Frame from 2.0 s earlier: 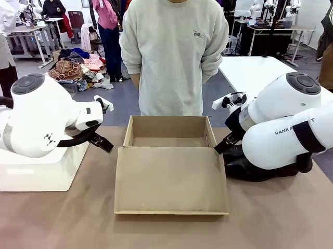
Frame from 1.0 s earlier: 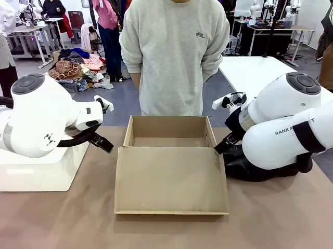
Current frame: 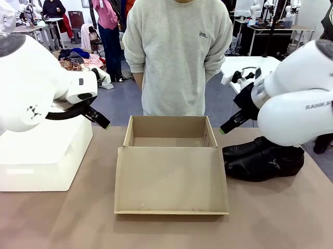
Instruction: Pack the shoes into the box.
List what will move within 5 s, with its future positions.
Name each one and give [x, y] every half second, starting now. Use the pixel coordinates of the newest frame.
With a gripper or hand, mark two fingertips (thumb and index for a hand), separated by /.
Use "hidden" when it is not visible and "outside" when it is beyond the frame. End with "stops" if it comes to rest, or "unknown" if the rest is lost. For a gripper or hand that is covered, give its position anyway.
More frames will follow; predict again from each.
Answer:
white tissue paper sheet: [40, 136] [40, 136] [40, 136] [40, 136] [40, 136] [48, 123] [69, 89] [89, 56] [118, 88] [146, 119] [164, 145]
hand on the left: outside outside outside [137, 119]/[130, 125] [93, 135]/[84, 141] [67, 144]/[56, 150] outside outside outside outside [162, 92]/[157, 103]
hand on the right: outside outside outside outside outside outside outside [111, 66]/[108, 76] [148, 90]/[148, 96] [184, 115]/[188, 116] [202, 134]/[210, 130]
robot's left gripper: [107, 128]/[89, 117] [105, 117]/[86, 104] [104, 106]/[92, 90] [95, 98]/[86, 82] stops
robot's right gripper: [240, 119]/[222, 131] [245, 109]/[228, 121] [247, 98]/[236, 111] [247, 95]/[241, 108] [246, 95]/[241, 108] [246, 96]/[241, 108] [248, 95]/[245, 108] [257, 89]/[258, 105] [263, 92]/[268, 109] [264, 93]/[268, 110] [266, 95]/[272, 113]

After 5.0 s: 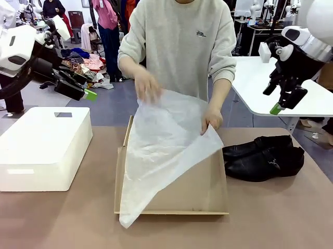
white tissue paper sheet: [164, 145] [172, 161] stops
hand on the left: [162, 92]/[157, 103] [170, 146]/[163, 160] [173, 169]/[166, 183] [165, 171]/[160, 182] [158, 166]/[155, 175] [152, 133]/[151, 140] [147, 98]/[144, 104] [141, 102]/[138, 107] [143, 114]/[139, 117] outside outside
hand on the right: [202, 134]/[210, 130] [189, 131]/[201, 132] [172, 130]/[178, 141] [159, 137]/[163, 145] [153, 140]/[156, 146] [177, 128]/[181, 133] [195, 109]/[200, 113] [210, 111]/[213, 114] [217, 126]/[222, 128] outside outside
robot's right gripper: [266, 95]/[272, 113] [274, 98]/[281, 115] [272, 108]/[278, 124] [272, 109]/[278, 125] [272, 110]/[278, 126] [274, 118]/[281, 133] [271, 121]/[277, 135] [268, 123]/[274, 137] [266, 127]/[273, 141] [265, 131]/[272, 145] [265, 135]/[270, 145]

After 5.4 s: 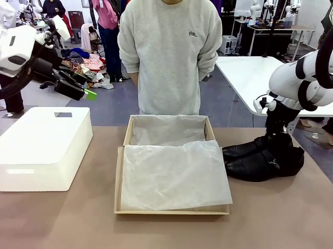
black leather shoe: [259, 149] [259, 148] [259, 134] [259, 118] [258, 104] [253, 104] [247, 103] [232, 102] [205, 106] [187, 113] [179, 118]
robot's right gripper: [266, 139]/[268, 143] [268, 141]/[268, 141] [272, 125]/[272, 125] [277, 109]/[277, 109] [266, 95]/[266, 95] [255, 93]/[256, 93] [255, 94]/[255, 94] [247, 93]/[247, 94] [218, 96]/[218, 96] [197, 104]/[197, 104] [194, 109]/[194, 109]

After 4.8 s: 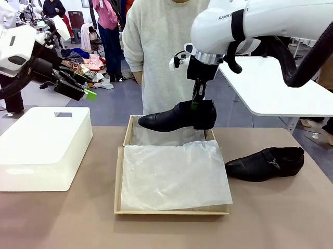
black leather shoe: [181, 117] [178, 121] [175, 126] [173, 130] [172, 134] [171, 138] [172, 140] [173, 141] stops
robot's right gripper: [194, 108]/[194, 109] [194, 109]/[194, 110] [190, 115]/[190, 116] [186, 121]/[186, 122] [184, 127]/[184, 127] [183, 130]/[183, 131] [184, 124]/[183, 130] [184, 112]/[184, 123] [184, 111]/[185, 122] [195, 97]/[197, 109] [224, 90]/[228, 102]

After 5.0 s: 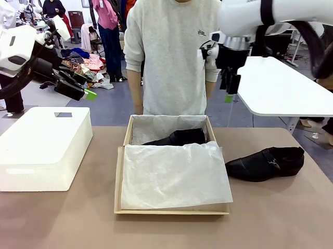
white tissue paper sheet: [174, 161] [174, 161] [174, 161] [174, 161] [174, 161] [175, 161] [175, 161] [175, 160] [174, 153] [174, 156] [175, 165]
black leather shoe: [174, 143] [174, 143] [174, 140] [173, 133] [170, 131] [170, 135] [170, 136] [170, 137] [170, 137] hidden hidden
hand on the left: [143, 117]/[140, 122] [153, 107]/[150, 112] [158, 98]/[156, 103] [161, 103]/[160, 108] [163, 126]/[165, 135] [163, 131]/[165, 139] [162, 128]/[163, 138] [152, 118]/[149, 130] [136, 104]/[130, 112] [152, 108]/[147, 116] [166, 125]/[160, 136]
hand on the right: outside [191, 107]/[194, 112] [187, 121]/[191, 125] [181, 133]/[184, 141] [177, 130]/[180, 136] [175, 140]/[180, 141] [177, 140]/[183, 144] [187, 127]/[194, 131] [199, 110]/[205, 110] [189, 117]/[191, 122] [176, 129]/[181, 141]
robot's right gripper: [224, 90]/[228, 102] [248, 95]/[252, 108] [247, 99]/[251, 112] [247, 99]/[251, 112] [251, 96]/[255, 109] [279, 96]/[285, 110] [286, 108]/[295, 123] [287, 113]/[296, 128] [286, 112]/[296, 128] [289, 120]/[298, 135] [288, 130]/[295, 146]

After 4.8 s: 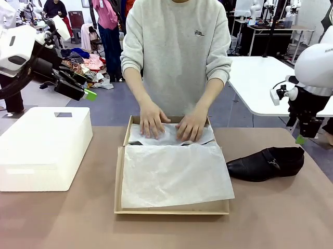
black leather shoe: [266, 164] [266, 164] [266, 164] [266, 164] [266, 164] [266, 164] [267, 164] [268, 165] [271, 159] [275, 145] [271, 128]
hand on the left: [170, 121]/[163, 132] [162, 131]/[154, 142] [157, 112]/[152, 125] [143, 84]/[143, 93] [156, 106]/[152, 109] outside outside outside outside outside outside
hand on the right: [176, 127]/[177, 138] [175, 132]/[186, 145] [187, 115]/[193, 126] [207, 115]/[210, 119] [211, 122]/[214, 126] outside outside outside outside outside outside
robot's right gripper: [290, 126]/[298, 142] [284, 135]/[292, 150] [282, 138]/[290, 153] [279, 141]/[286, 156] [277, 143]/[284, 158] [277, 146]/[283, 161] [276, 152]/[280, 162] [279, 157]/[280, 159] [283, 156]/[283, 157] [291, 138]/[292, 138] [289, 122]/[289, 122]

